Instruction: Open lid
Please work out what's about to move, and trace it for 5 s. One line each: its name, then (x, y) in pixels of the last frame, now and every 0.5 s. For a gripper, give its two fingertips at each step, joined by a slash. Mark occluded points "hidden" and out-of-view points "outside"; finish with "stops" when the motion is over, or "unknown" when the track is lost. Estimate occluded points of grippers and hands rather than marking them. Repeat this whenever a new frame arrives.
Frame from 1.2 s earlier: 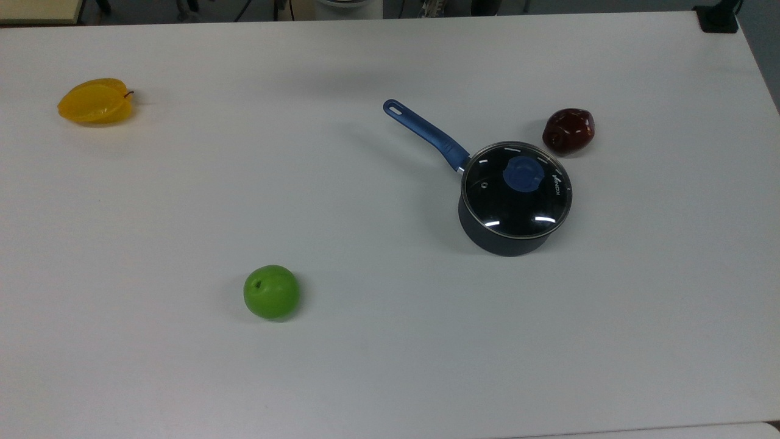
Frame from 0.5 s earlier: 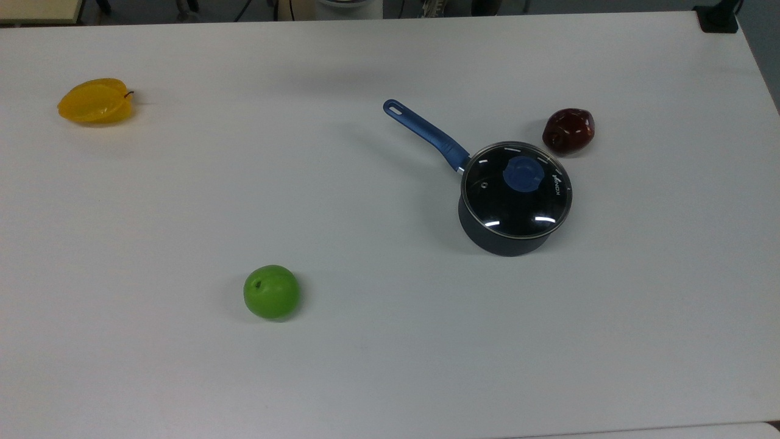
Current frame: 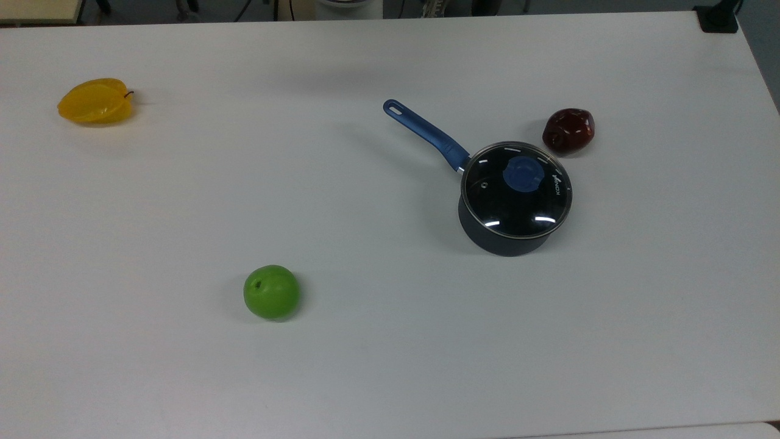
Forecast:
glass lid with blue knob: (517, 190) (517, 190) (517, 190) (517, 190) (517, 190) (517, 190) (517, 190) (518, 190) (506, 159) (448, 145) (388, 159)
black two-finger gripper: outside outside (398, 104)/(467, 120) (468, 141)/(534, 160) (486, 159)/(549, 179) (493, 164)/(549, 185) (501, 168)/(542, 184) (503, 168)/(542, 180) (488, 136)/(529, 149) (427, 121)/(468, 137) (367, 137)/(404, 156)

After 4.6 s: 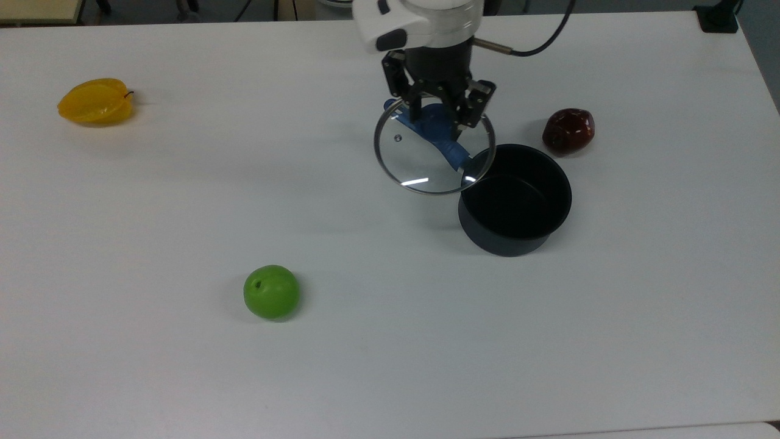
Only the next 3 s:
glass lid with blue knob: (435, 144) (378, 163) (354, 187) (352, 205) stops
black two-finger gripper: (414, 119)/(455, 137) (357, 141)/(393, 160) (332, 168)/(366, 188) (332, 188)/(364, 208) (330, 191)/(367, 212) (305, 149)/(358, 169) (286, 113)/(347, 133)

